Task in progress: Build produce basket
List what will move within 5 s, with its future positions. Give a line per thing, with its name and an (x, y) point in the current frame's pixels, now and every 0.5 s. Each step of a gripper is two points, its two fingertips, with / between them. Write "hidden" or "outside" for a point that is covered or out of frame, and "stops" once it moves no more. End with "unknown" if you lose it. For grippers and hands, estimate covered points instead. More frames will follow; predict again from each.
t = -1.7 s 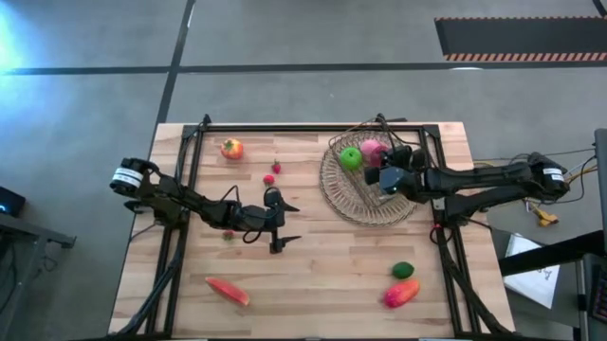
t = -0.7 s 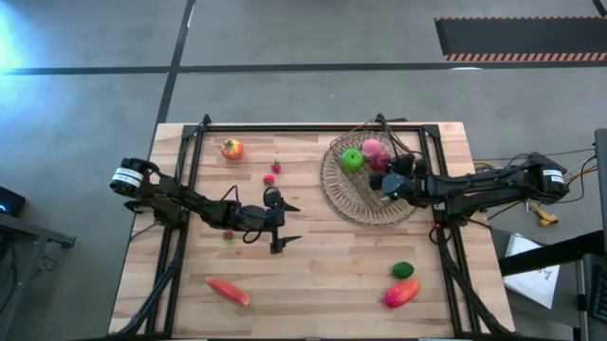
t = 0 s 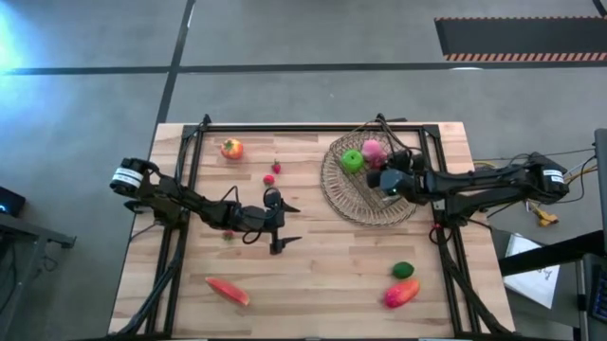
red-orange mango: (401, 293) (401, 293) (401, 293) (401, 293) (401, 293) (401, 293) (401, 293) (396, 293) (384, 293) (372, 293) (364, 291)
robot's right gripper: (380, 157)/(386, 155) (375, 154)/(384, 150) (355, 205)/(359, 200) (365, 296)/(365, 294) (415, 314)/(421, 310) (419, 301)/(426, 290) (419, 298)/(419, 284) (421, 296)/(420, 283) (416, 301)/(416, 287) (389, 306)/(391, 292) (370, 304)/(372, 291)

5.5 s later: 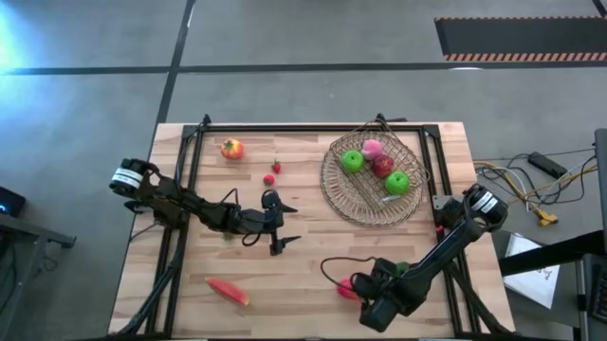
red-orange mango: (356, 290) (346, 283) (343, 274) (352, 224) (367, 171) (372, 178) (367, 181) stops
robot's left gripper: (298, 211)/(301, 235) (297, 212)/(300, 235) (293, 213)/(297, 236) (293, 212)/(297, 235) (293, 212)/(297, 235) (294, 212)/(297, 235) (294, 212)/(297, 235) (294, 212)/(297, 235) (294, 212)/(297, 235) (294, 212)/(298, 235) (269, 194)/(278, 215)
robot's right gripper: (363, 304)/(369, 285) (346, 296)/(352, 275) (338, 285)/(342, 270) (345, 233)/(355, 222) (363, 166)/(376, 160) (365, 182)/(377, 177) (359, 184)/(374, 178) (363, 180)/(376, 174) (364, 190)/(374, 183) (361, 266)/(366, 256) (363, 284)/(367, 276)

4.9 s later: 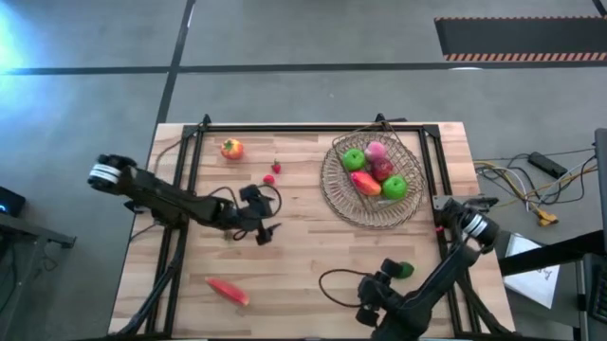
dark green avocado: (403, 270) (403, 270) (403, 270) (403, 270) (403, 269) (403, 268) (402, 267) (394, 257) (376, 238) hidden hidden
robot's left gripper: (274, 200)/(282, 222) (242, 194)/(253, 213) (253, 205)/(261, 226) (275, 216)/(281, 238) (278, 219)/(285, 241) stops
robot's right gripper: (362, 284)/(366, 276) (366, 284)/(370, 277) (396, 279)/(402, 272) (400, 284)/(406, 271) (405, 278)/(409, 258) (414, 268)/(416, 248) (415, 262)/(415, 243) (410, 266)/(411, 252) (371, 244)/(377, 229) (371, 191)/(380, 180) (378, 198)/(387, 188)

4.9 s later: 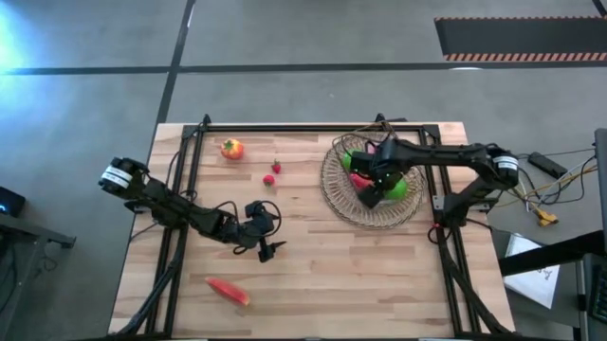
robot's left gripper: (281, 219)/(287, 241) (281, 219)/(287, 241) (281, 219)/(287, 241) (282, 219)/(288, 241) (282, 219)/(288, 241) (267, 208)/(274, 230) (237, 178)/(252, 194) (226, 160)/(243, 172) (224, 143)/(242, 152) stops
robot's right gripper: (377, 195)/(386, 186) (375, 204)/(384, 195) (372, 205)/(383, 193) (375, 198)/(386, 185) (378, 185)/(389, 174) (346, 237)/(353, 223) (326, 278)/(331, 264) (332, 284)/(338, 270) stops

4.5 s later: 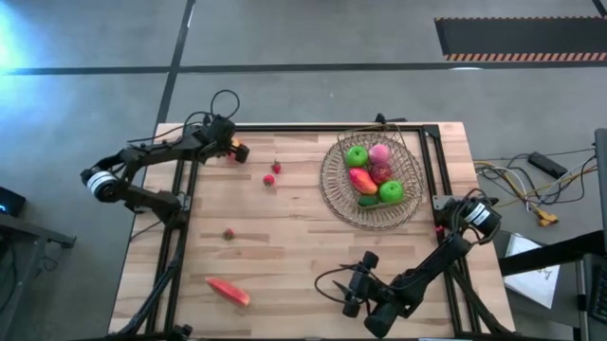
red-yellow pomegranate: (232, 149) (234, 149) (235, 150) (248, 158) (269, 171) (300, 220) (318, 247) (320, 253) (318, 259) stops
robot's left gripper: (224, 139)/(242, 148) (226, 140)/(244, 148) (230, 143)/(246, 151) (233, 146)/(248, 155) (260, 155)/(270, 168) (306, 212)/(307, 231) (327, 237)/(325, 257) (327, 241)/(324, 261) (326, 247)/(322, 267) (322, 252)/(317, 269) (322, 256)/(316, 272)
robot's right gripper: (334, 280)/(340, 266) (334, 280)/(339, 267) (333, 281)/(339, 267) (334, 283)/(340, 269) (340, 289)/(345, 274) (351, 300)/(355, 285) (357, 301)/(362, 286) (340, 274)/(349, 257) (329, 265)/(337, 242) (319, 274)/(322, 251) (313, 273)/(314, 254)

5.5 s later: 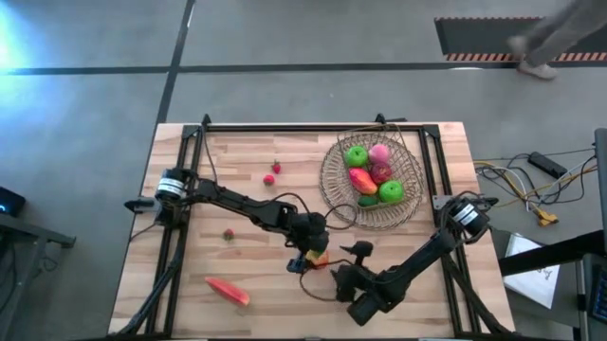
red-yellow pomegranate: (317, 257) (317, 256) (318, 254) (316, 249) (314, 248) (316, 252) (340, 227) (376, 156) stops
robot's left gripper: (325, 249)/(317, 267) (327, 246)/(318, 266) (327, 242)/(317, 265) (304, 239)/(297, 262) (308, 238)/(302, 262) (292, 223)/(290, 246) (291, 219)/(294, 242) (297, 221)/(300, 244) stops
robot's right gripper: (332, 269)/(340, 247) (331, 269)/(342, 248) (329, 266)/(341, 246) (317, 260)/(327, 238) (310, 259)/(319, 237) (313, 261)/(320, 243) (335, 237)/(346, 221) (368, 166)/(385, 157) (365, 154)/(381, 147) stops

